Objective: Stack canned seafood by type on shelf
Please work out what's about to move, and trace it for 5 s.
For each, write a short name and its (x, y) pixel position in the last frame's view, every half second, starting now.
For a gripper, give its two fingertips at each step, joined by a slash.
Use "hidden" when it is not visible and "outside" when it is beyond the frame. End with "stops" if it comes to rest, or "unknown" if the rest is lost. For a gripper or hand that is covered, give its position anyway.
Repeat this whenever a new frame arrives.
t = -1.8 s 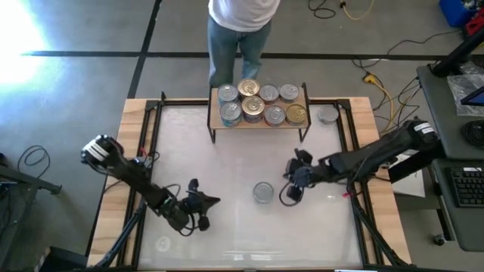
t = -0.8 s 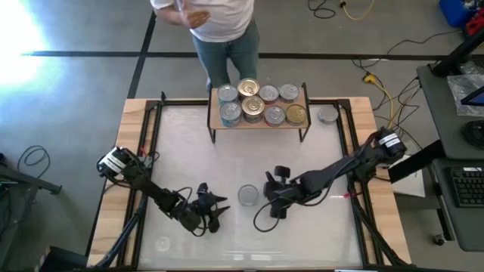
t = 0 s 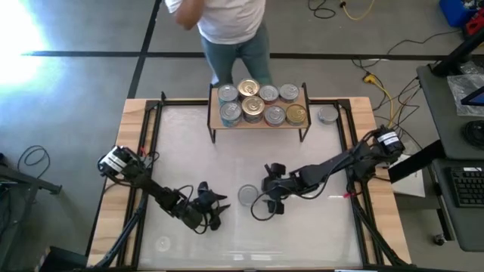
silver can with pale label: (248, 195) (248, 195) (248, 195) (248, 195) (248, 197) (249, 197) (258, 189) (277, 146) (276, 123) (275, 114) (275, 114)
robot's left gripper: (227, 197)/(230, 205) (229, 189)/(232, 196) (234, 190)/(238, 196) (235, 190)/(238, 197) (236, 191)/(240, 198) (236, 189)/(240, 196) (222, 187)/(225, 194) (215, 189)/(216, 197) (215, 186)/(217, 194) (212, 175)/(213, 183) (216, 170)/(218, 178)
robot's right gripper: (263, 200)/(265, 181) (260, 201)/(259, 183) (252, 205)/(250, 187) (252, 206)/(251, 188) (250, 208)/(250, 189) (249, 207)/(250, 190) (258, 205)/(258, 187) (277, 149)/(282, 131) (279, 120)/(285, 103) (276, 123)/(281, 106) (275, 122)/(280, 106)

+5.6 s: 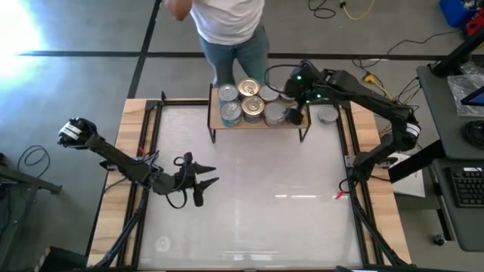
short silver can: (327, 115) (327, 115) (327, 115) (327, 117) (325, 123) (323, 144) (277, 180) (264, 182) (251, 184) (244, 186) (243, 187)
robot's left gripper: (217, 169)/(219, 177) (216, 168)/(219, 177) (213, 173)/(215, 182) (211, 175)/(213, 184) (208, 167)/(210, 175) (207, 171)/(208, 179) (206, 179)/(206, 187) (204, 188)/(204, 197) (215, 194)/(217, 202) (219, 194)/(222, 201) (219, 193)/(221, 200)
robot's right gripper: (283, 113)/(289, 96) (315, 94)/(333, 86) (324, 104)/(332, 107) (327, 109)/(327, 109) (325, 118)/(325, 118) (326, 141)/(326, 141) (304, 161)/(304, 161) (249, 175)/(249, 175) (273, 170)/(273, 170) (256, 193)/(256, 193) (247, 202)/(247, 202)

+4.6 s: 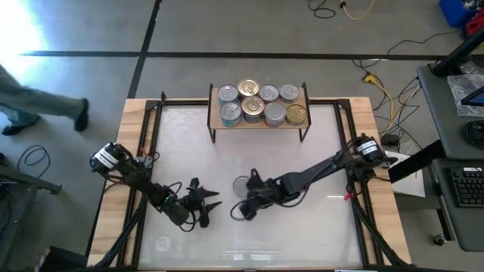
short silver can: (243, 187) (243, 187) (243, 187) (243, 187) (244, 187) (244, 187) (253, 159) (271, 101) (274, 79) (270, 84) (269, 88)
robot's left gripper: (219, 194)/(222, 201) (219, 193)/(221, 200) (221, 187)/(224, 194) (223, 181)/(227, 187) (230, 180)/(234, 186) (233, 179)/(237, 185) (220, 171)/(221, 179) (231, 134)/(233, 142) (255, 98)/(258, 106) (259, 78)/(263, 84) (270, 74)/(274, 80)
robot's right gripper: (248, 200)/(248, 200) (249, 202)/(249, 201) (259, 200)/(260, 184) (249, 195)/(249, 176) (244, 197)/(243, 178) (245, 196)/(244, 179) (250, 180)/(248, 160) (273, 103)/(279, 86) (271, 88)/(275, 73) (270, 92)/(274, 77) (270, 94)/(274, 80)

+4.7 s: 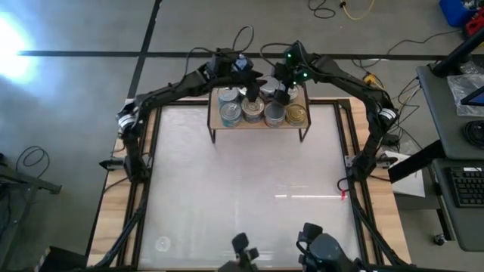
robot's left gripper: (263, 75)/(266, 81) (272, 75)/(275, 81) (271, 83)/(274, 89) (267, 84)/(270, 90) (271, 77)/(274, 83) (280, 103)/(280, 109) (251, 134)/(251, 135) (207, 138)/(207, 138) (194, 151)/(194, 151) (197, 155)/(197, 155) (196, 161)/(196, 161)
robot's right gripper: (269, 95)/(272, 80) (270, 95)/(273, 81) (270, 98)/(274, 84) (271, 98)/(275, 83) (279, 91)/(284, 76) (278, 112)/(278, 106) (302, 126)/(302, 125) (298, 121)/(298, 120) (303, 150)/(303, 150) (318, 155)/(318, 154) (317, 158)/(317, 158)

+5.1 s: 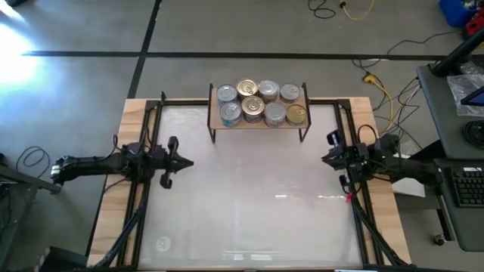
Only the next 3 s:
robot's left gripper: (195, 163)/(195, 164) (189, 175)/(189, 175) stops
robot's right gripper: (318, 160)/(318, 159) (310, 166)/(310, 165) (305, 170)/(305, 170) stops

